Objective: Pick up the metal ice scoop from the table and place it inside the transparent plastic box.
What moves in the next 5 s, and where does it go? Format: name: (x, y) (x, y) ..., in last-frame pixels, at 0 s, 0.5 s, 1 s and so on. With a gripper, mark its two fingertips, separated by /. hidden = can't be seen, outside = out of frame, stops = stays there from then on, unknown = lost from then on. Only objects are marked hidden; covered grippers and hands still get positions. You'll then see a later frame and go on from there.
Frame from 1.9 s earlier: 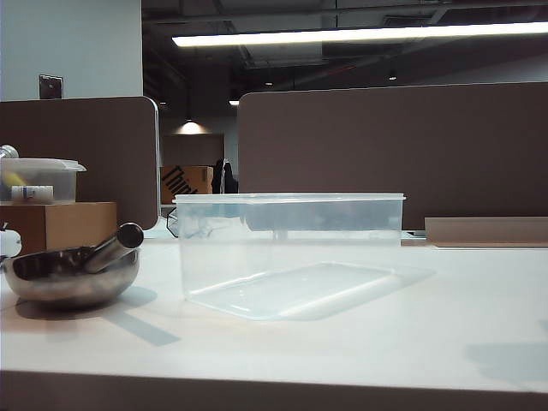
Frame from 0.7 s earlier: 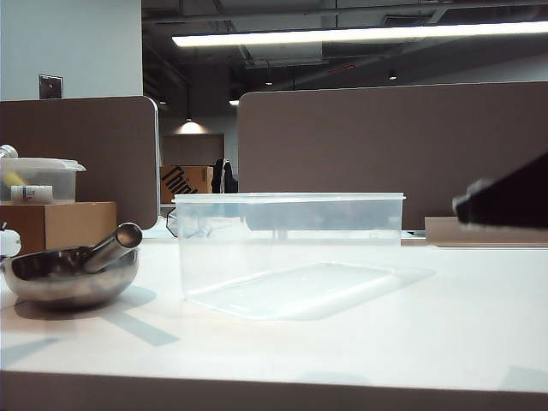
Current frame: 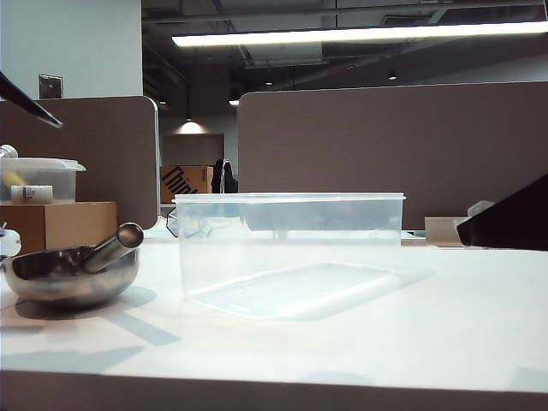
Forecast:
metal ice scoop: (75, 271) (75, 271) (77, 271) (145, 267) (193, 261) (193, 259) (194, 259) (201, 259) (208, 258) (214, 248) (216, 234)
transparent plastic box: (288, 251) (288, 251) (288, 251) (361, 253) (411, 254) stops
robot's left gripper: outside/(53, 116) (86, 286)/(134, 184) (100, 276)/(138, 202) (123, 251)/(130, 238) (128, 245)/(131, 240) (134, 238)/(141, 226) (182, 265)/(205, 209) (193, 281)/(212, 237) (197, 272)/(209, 242) (202, 261)/(207, 247) (205, 253)/(210, 239)

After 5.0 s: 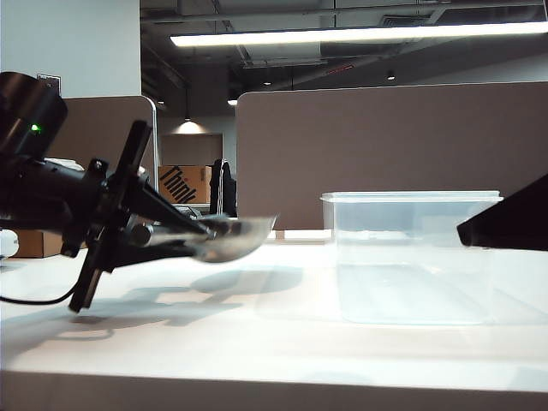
metal ice scoop: (215, 237) (248, 155) (325, 107) (352, 112) (378, 172) (378, 171) (382, 170) (387, 200) (392, 219) (397, 238) (397, 248)
robot's left gripper: (204, 255)/(209, 241) (238, 164)/(240, 149) (316, 100)/(318, 84) (364, 120)/(369, 106) (404, 174)/(408, 161) (401, 171)/(405, 157) (415, 172)/(419, 158) (414, 181)/(422, 143) (435, 170)/(442, 124) (473, 133)/(476, 82) outside
robot's right gripper: (456, 228)/(456, 228) (490, 205)/(490, 205) (530, 160)/(530, 160) (538, 135)/(538, 135) (543, 137)/(543, 137) stops

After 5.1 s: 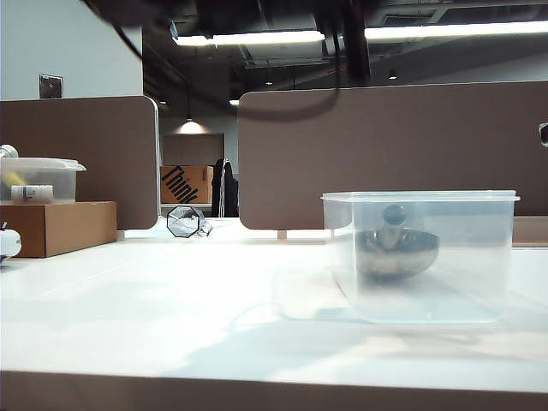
robot's right gripper: (540, 136)/(540, 136) outside outside outside outside stops

